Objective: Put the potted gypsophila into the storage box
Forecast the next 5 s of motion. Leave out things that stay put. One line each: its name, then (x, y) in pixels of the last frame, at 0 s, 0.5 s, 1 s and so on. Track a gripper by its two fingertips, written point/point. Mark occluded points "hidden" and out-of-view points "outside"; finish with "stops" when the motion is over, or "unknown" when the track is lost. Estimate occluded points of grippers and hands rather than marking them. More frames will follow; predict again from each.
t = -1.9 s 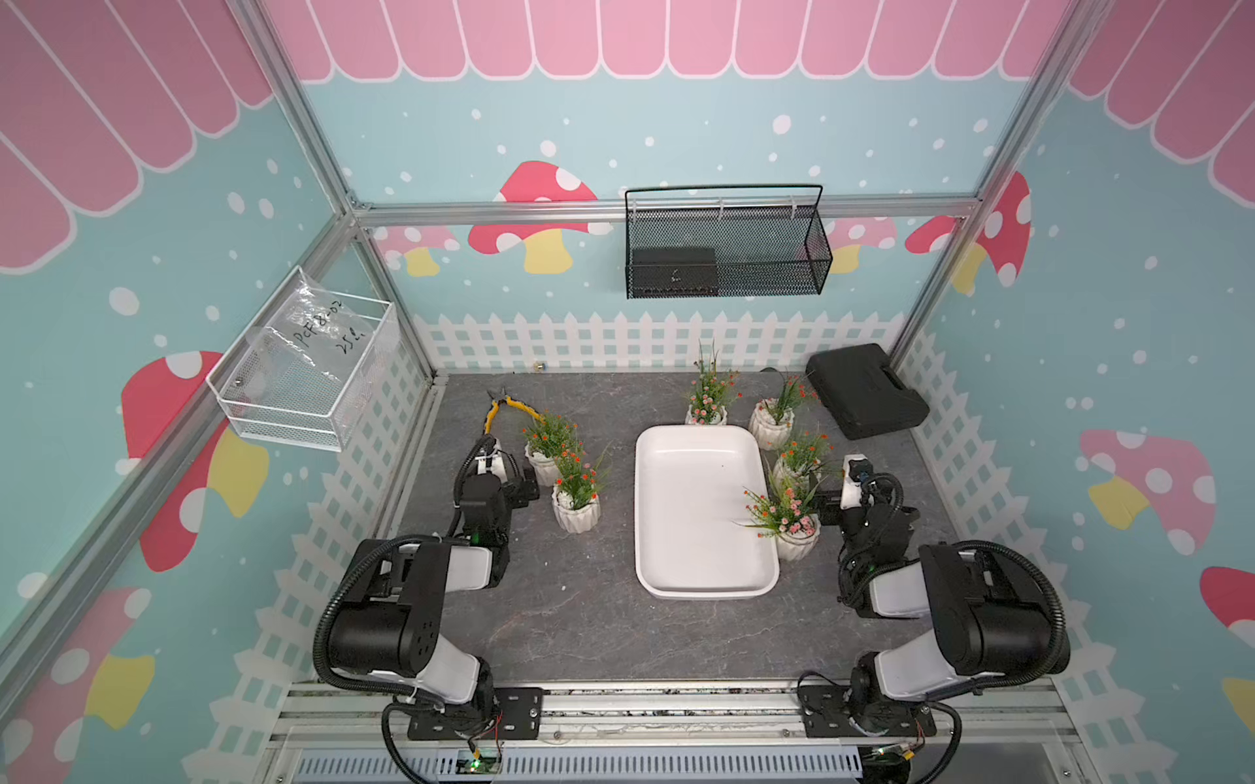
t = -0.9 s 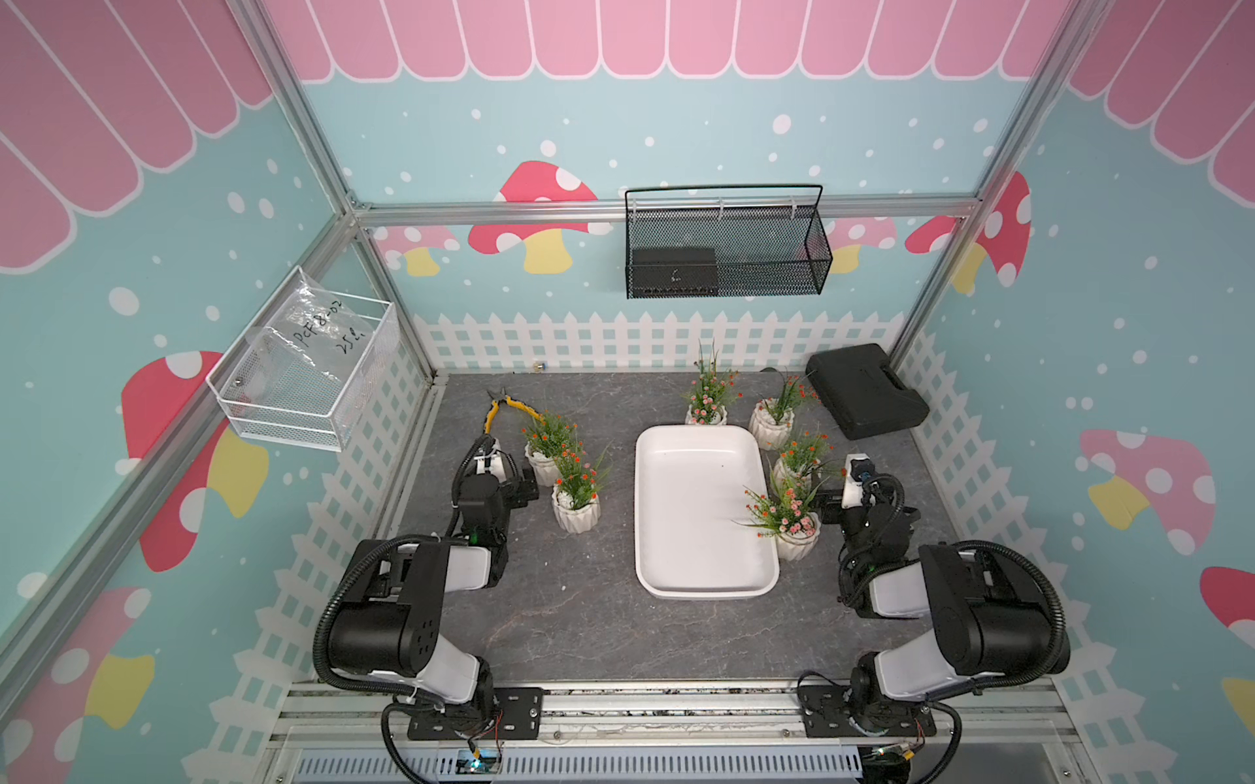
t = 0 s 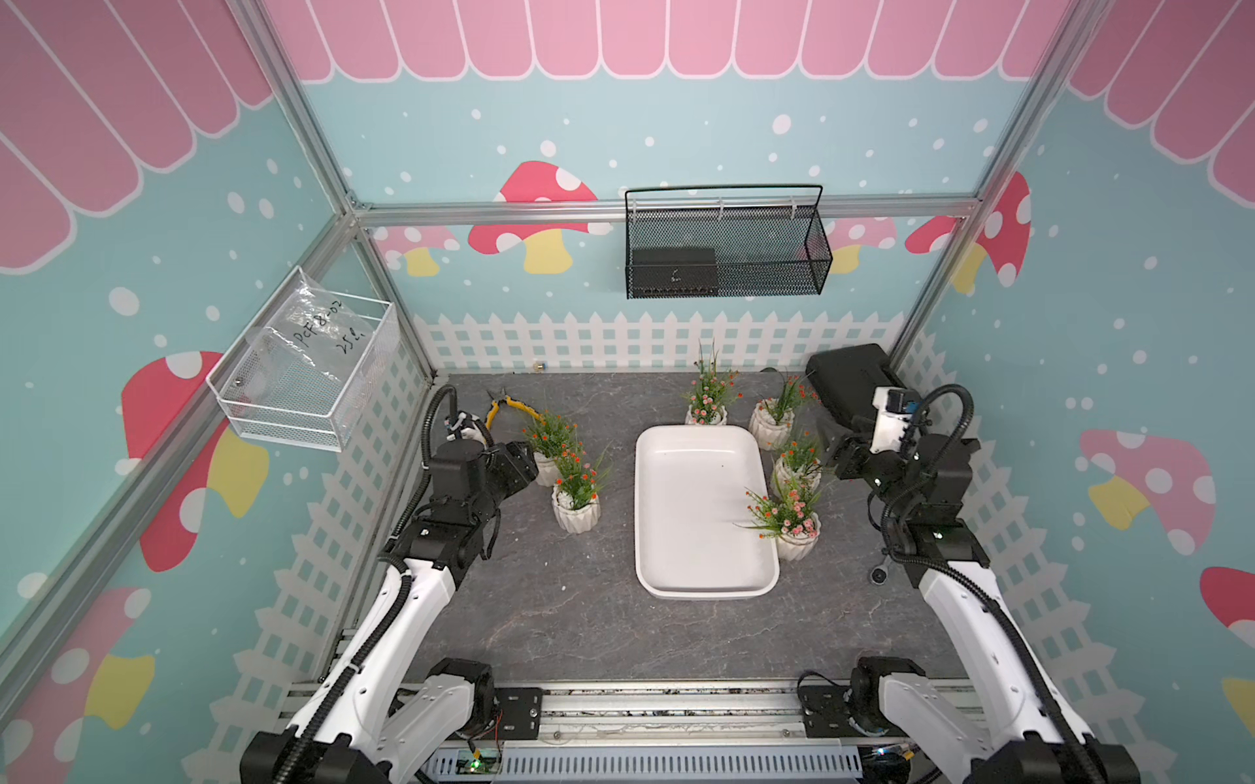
potted plant with red-orange flowers: (575, 494) (575, 494) (575, 494) (575, 494) (575, 491) (578, 484) (594, 472) (645, 449) (696, 443) (712, 446) (720, 451)
robot's left gripper: (498, 463)/(528, 445) (530, 498)/(548, 486) (537, 504)/(551, 496) (546, 497)/(557, 490) (551, 488)/(559, 484) (557, 486)/(559, 485) (570, 472)/(572, 471) (622, 442)/(623, 441) (674, 437)/(675, 437) (695, 445)/(697, 445) (704, 448)/(705, 448)
robot's right gripper: (819, 421)/(852, 420) (742, 452)/(758, 443) (709, 457)/(723, 446) (707, 459)/(721, 449) (706, 461)/(720, 450) (706, 461)/(721, 450) (708, 461)/(722, 452) (730, 448)/(746, 444) (765, 442)/(783, 444) stops

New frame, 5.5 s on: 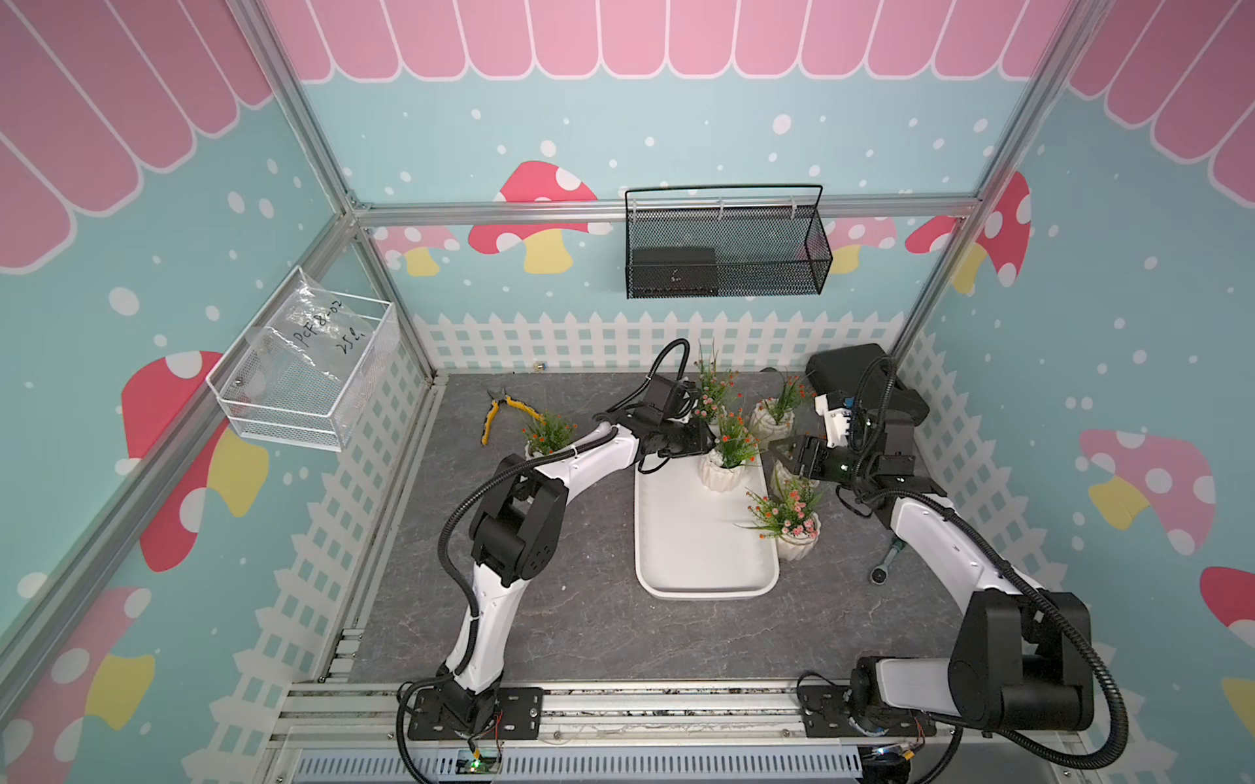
potted plant with orange flowers: (549, 453) (549, 453) hidden (549, 453) (549, 453) (549, 453) (549, 453) (550, 451) (551, 447) (566, 448) (606, 442)
robot's left gripper: (702, 444)/(717, 442) (680, 433)/(699, 430) (598, 441)/(618, 435) (499, 470)/(517, 458) (495, 482)/(509, 470) (513, 467)/(525, 456) (516, 455)/(528, 445) (522, 459)/(535, 451) (529, 455)/(533, 452) (541, 452)/(545, 450) (582, 444)/(586, 443)
robot's right gripper: (771, 445)/(790, 448) (768, 446)/(787, 448) (720, 451)/(738, 444) (680, 444)/(697, 434) (664, 444)/(680, 433) (663, 448)/(680, 438) (662, 450)/(679, 439) (663, 449)/(680, 438) (666, 451)/(683, 440) (676, 455)/(694, 443) (714, 453)/(734, 445)

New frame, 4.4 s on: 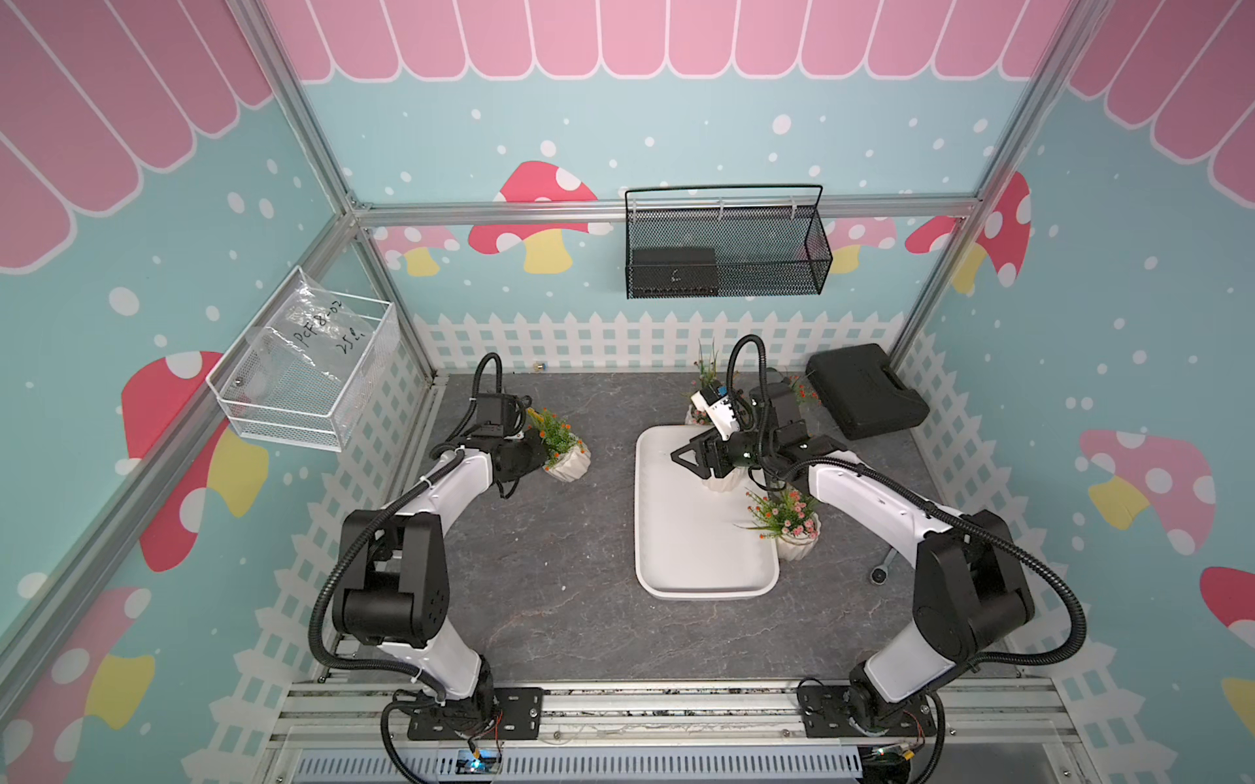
potted plant with orange flowers: (561, 449) (601, 443) (639, 444) (663, 448) (671, 451) stops
robot's left gripper: (539, 455)/(543, 453) (576, 446)/(580, 445) (619, 438)/(623, 438) (644, 442)/(648, 442) (649, 447)/(653, 447) (653, 446)/(657, 446) (653, 445)/(663, 445) (641, 437)/(658, 437) (639, 457)/(653, 458) (649, 455)/(662, 458) (653, 456)/(665, 461)
robot's right gripper: (673, 455)/(691, 443) (709, 454)/(728, 445) (741, 451)/(761, 448) (746, 450)/(766, 447) (748, 451)/(768, 449) (753, 453)/(774, 452) (762, 457)/(784, 457) (802, 461)/(831, 467) (830, 503)/(855, 517) (817, 523)/(836, 535) (813, 529)/(826, 537)

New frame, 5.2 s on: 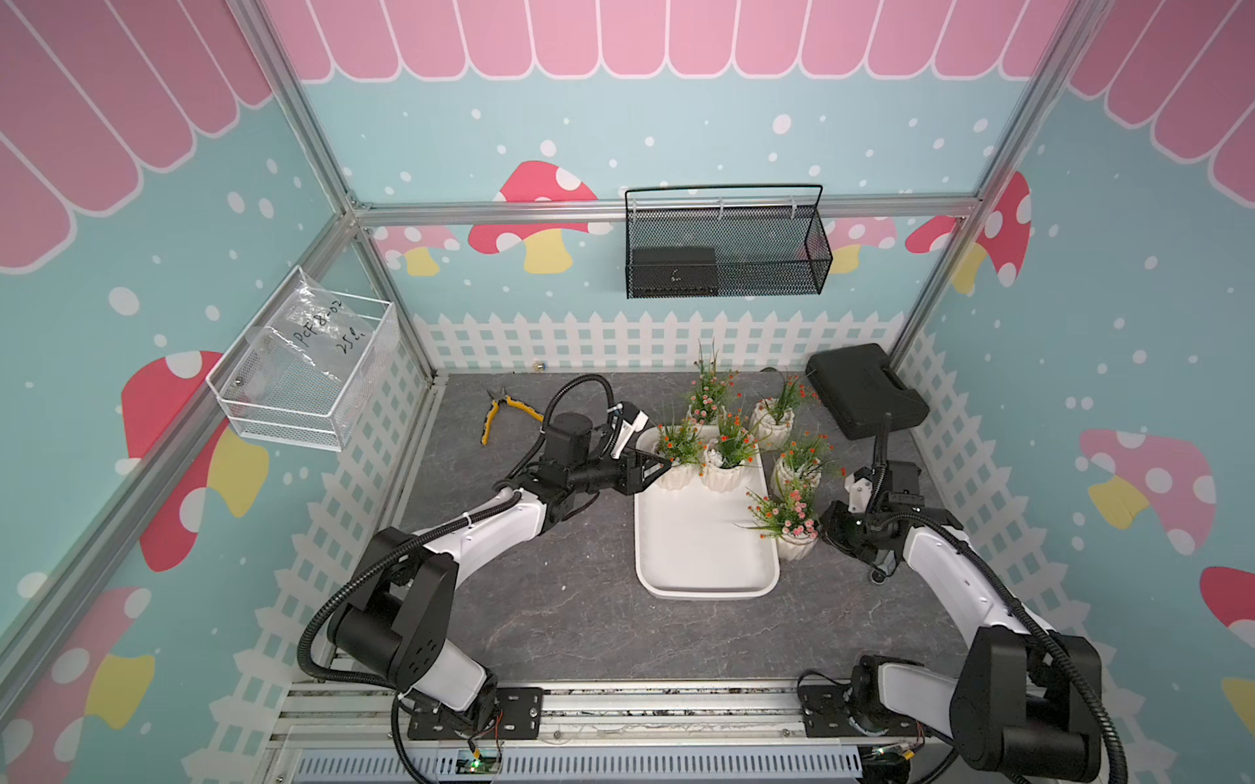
potted plant with pink flowers: (790, 525) (792, 529) (801, 514) (806, 490) (762, 492) (709, 497) (673, 502) (661, 500) stops
robot's left gripper: (658, 460)/(670, 465) (665, 469)/(676, 474) (671, 492)/(681, 498) (674, 496)/(683, 507) (656, 508)/(667, 519) (643, 523)/(655, 532) (631, 539)/(644, 548) stops
robot's right gripper: (812, 529)/(824, 536) (817, 528)/(822, 531) (831, 515)/(835, 517) (838, 482)/(841, 483) (785, 481)/(789, 481) (734, 483)/(737, 483) (697, 486)/(700, 486) (682, 489)/(685, 488) (679, 484)/(682, 484) (669, 479)/(682, 478) (709, 464)/(726, 464)

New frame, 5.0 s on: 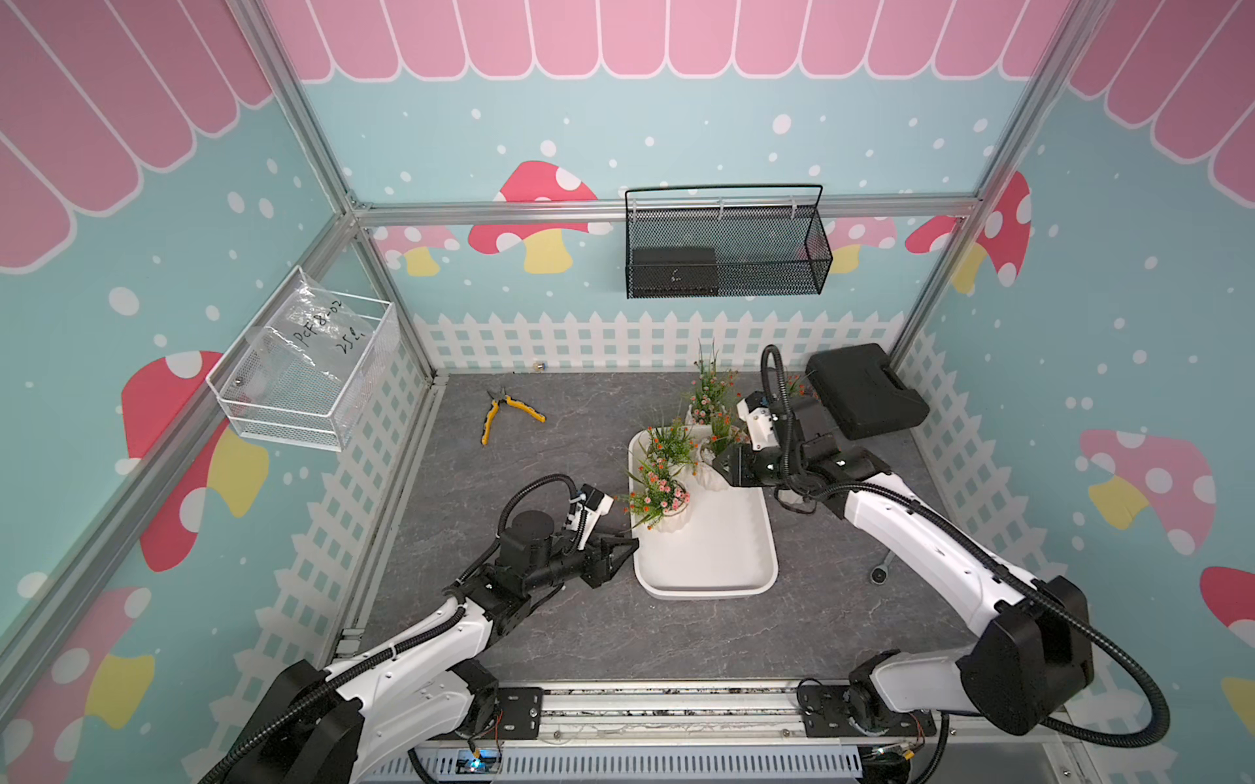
robot's left gripper: (624, 535)/(638, 544) (639, 522)/(652, 532) (670, 488)/(682, 499) (691, 483)/(702, 493) (693, 482)/(705, 492) (694, 482)/(706, 493) (694, 485)/(706, 496) (694, 485)/(706, 497) (694, 486)/(708, 497) (688, 478)/(702, 491) (674, 481)/(689, 493)
robot's right gripper: (715, 463)/(732, 463) (794, 461)/(813, 467) (836, 483)/(854, 492) (827, 484)/(841, 492) (822, 481)/(833, 489) (817, 471)/(827, 478) (813, 469)/(823, 474) (821, 466)/(825, 468) (825, 477)/(829, 479) (832, 466)/(836, 468) (800, 465)/(804, 466)

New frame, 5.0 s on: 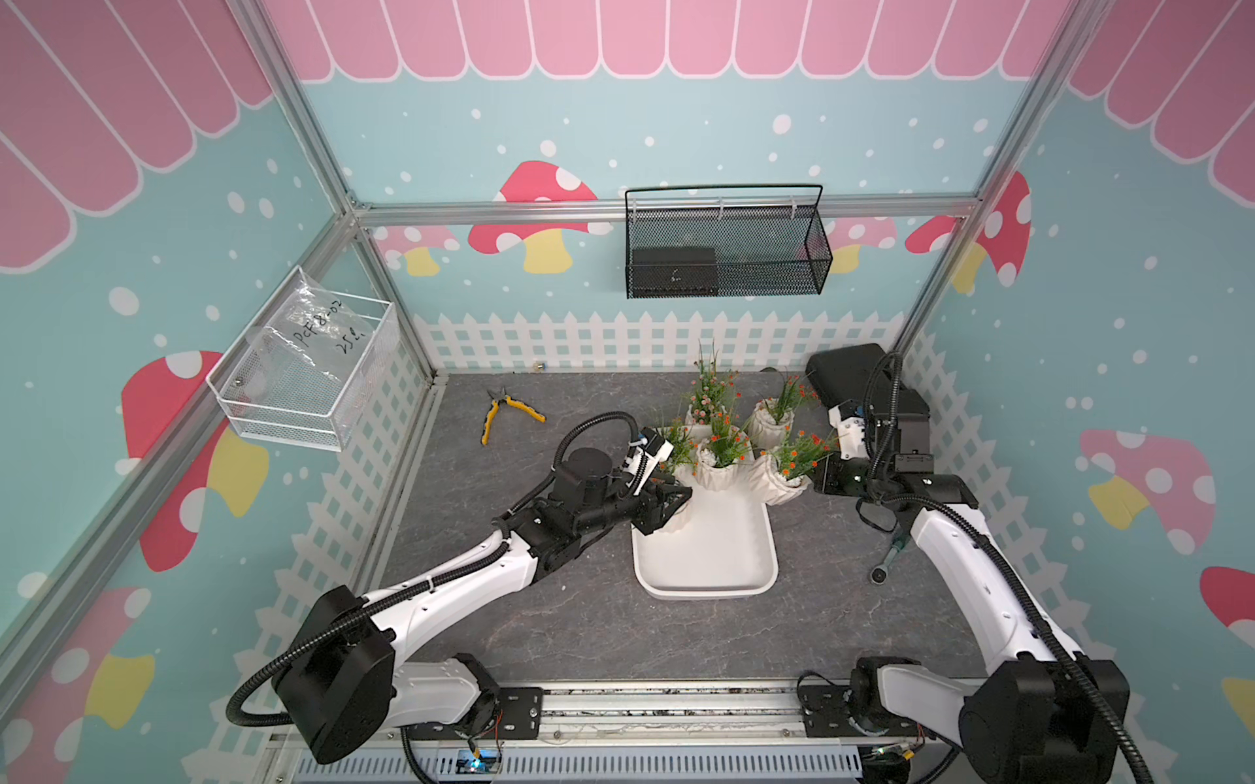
potted plant with red flowers: (786, 470) (755, 477) (736, 485) (725, 490) (721, 493) stops
robot's left gripper: (675, 481)/(691, 493) (657, 489)/(674, 499) (647, 501)/(664, 512) (642, 504)/(659, 514) (640, 507)/(657, 517) (638, 510)/(655, 521) (639, 511)/(655, 521) (635, 514)/(652, 524) (630, 503)/(648, 514) (626, 490)/(645, 500) (633, 456)/(654, 464)
robot's right gripper: (804, 465)/(808, 466) (775, 470)/(779, 470) (751, 480)/(755, 479) (742, 482)/(746, 481) (738, 486)/(742, 485) (734, 490)/(738, 490) (726, 484)/(735, 483) (735, 461)/(750, 459) (765, 449)/(788, 448) (805, 438)/(830, 442) (800, 410)/(823, 415)

